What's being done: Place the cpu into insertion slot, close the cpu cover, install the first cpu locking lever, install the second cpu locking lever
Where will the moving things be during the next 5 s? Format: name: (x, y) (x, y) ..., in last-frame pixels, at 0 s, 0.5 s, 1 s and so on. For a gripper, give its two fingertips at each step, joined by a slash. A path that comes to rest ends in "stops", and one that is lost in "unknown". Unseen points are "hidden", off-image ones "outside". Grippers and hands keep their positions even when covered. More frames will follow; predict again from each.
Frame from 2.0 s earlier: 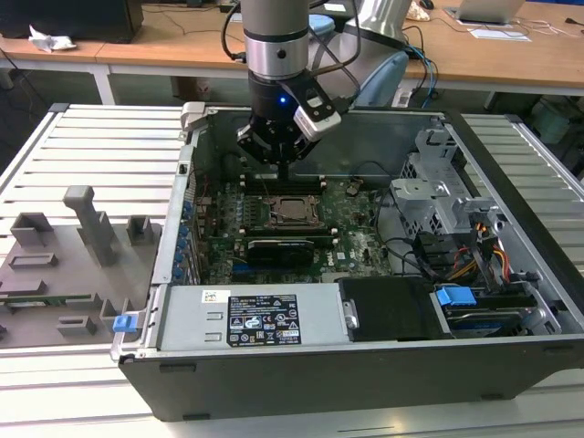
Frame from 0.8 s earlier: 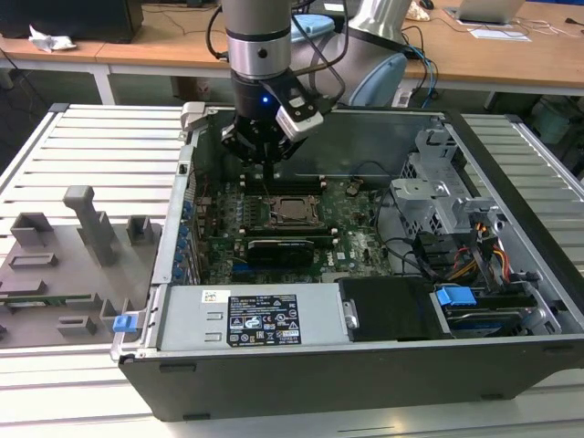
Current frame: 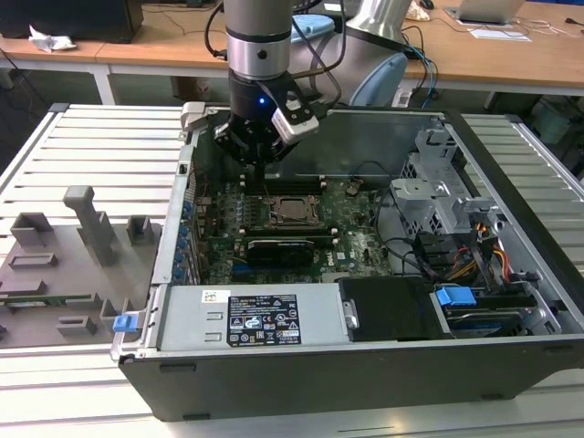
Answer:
metal cpu locking lever: (266, 187) (266, 187) (266, 187) (266, 187) (266, 187) (266, 187) (266, 186) (267, 186) (271, 186) (283, 188) (288, 189)

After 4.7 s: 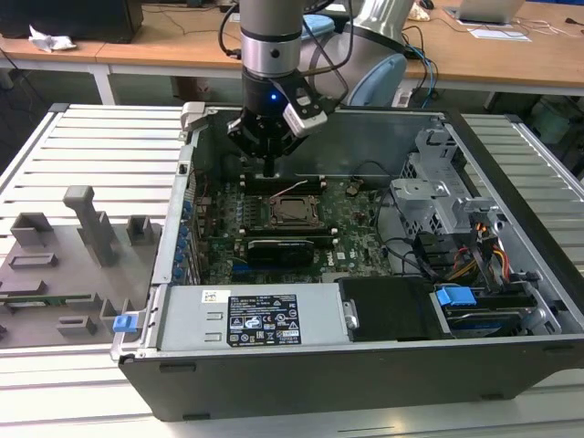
gripper: (269, 177)/(269, 177) (270, 177)/(270, 178) (277, 178)/(276, 178) (277, 176)/(276, 176) (277, 178)/(276, 178) (277, 179)/(276, 179) (278, 179)/(277, 179) (279, 180)/(279, 180) (283, 181)/(282, 181) (287, 184)/(287, 184) (290, 187)/(290, 187)

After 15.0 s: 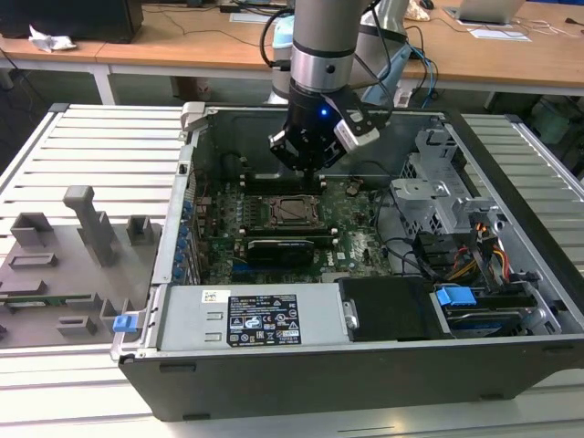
gripper: (307, 189)/(306, 189) (307, 192)/(306, 192) (307, 195)/(307, 195) (307, 197)/(307, 197) (308, 195)/(308, 195) (308, 199)/(308, 199) (309, 202)/(309, 202) (309, 204)/(308, 204) (307, 206)/(307, 206) (305, 210)/(305, 210) (305, 211)/(304, 211)

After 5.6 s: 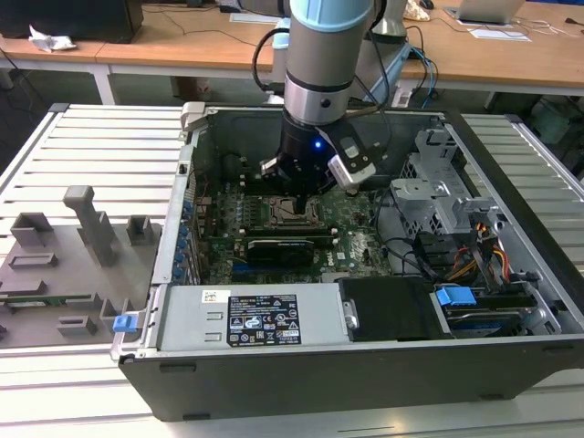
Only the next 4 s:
gripper: (300, 213)/(299, 214) (285, 218)/(285, 218) (282, 222)/(282, 222) (280, 222)/(279, 222) (276, 222)/(276, 222) (272, 225)/(272, 225) stops

